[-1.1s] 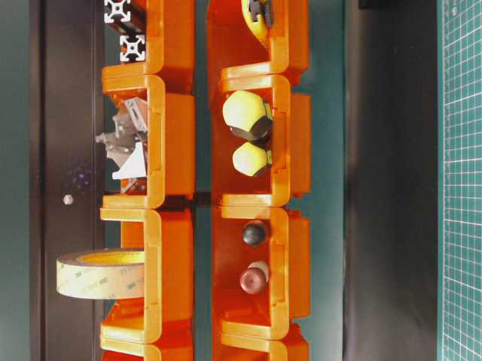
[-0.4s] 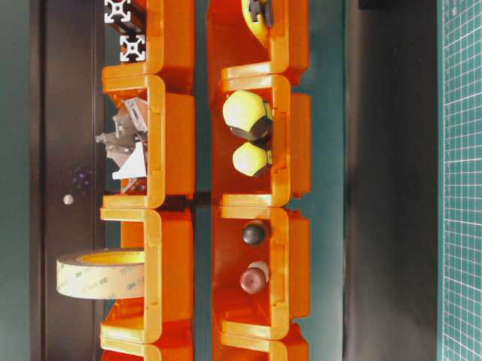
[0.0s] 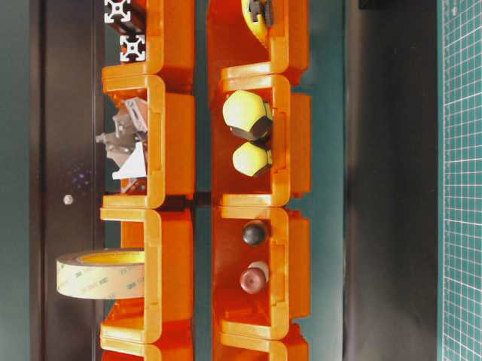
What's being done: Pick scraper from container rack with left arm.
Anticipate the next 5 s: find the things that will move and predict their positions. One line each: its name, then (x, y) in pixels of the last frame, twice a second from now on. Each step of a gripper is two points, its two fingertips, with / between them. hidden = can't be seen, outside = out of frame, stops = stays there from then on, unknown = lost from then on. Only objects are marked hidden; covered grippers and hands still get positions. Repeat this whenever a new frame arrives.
scraper with wooden handle: hidden hidden hidden hidden hidden hidden hidden hidden (172, 318) (186, 253) (329, 208)

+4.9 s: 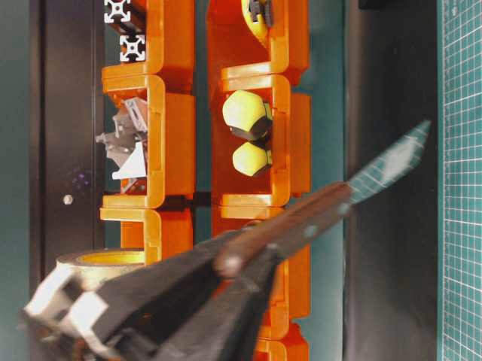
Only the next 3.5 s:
scraper with wooden handle: (320, 207) (355, 212) (345, 198) (340, 193) (387, 193) (459, 165) (468, 159) (477, 153)
black two-finger gripper: (249, 229)/(274, 249) (294, 229)/(319, 247) (282, 211)/(309, 228) (276, 204)/(305, 220) (256, 198)/(339, 234) (328, 253)/(344, 269) outside outside

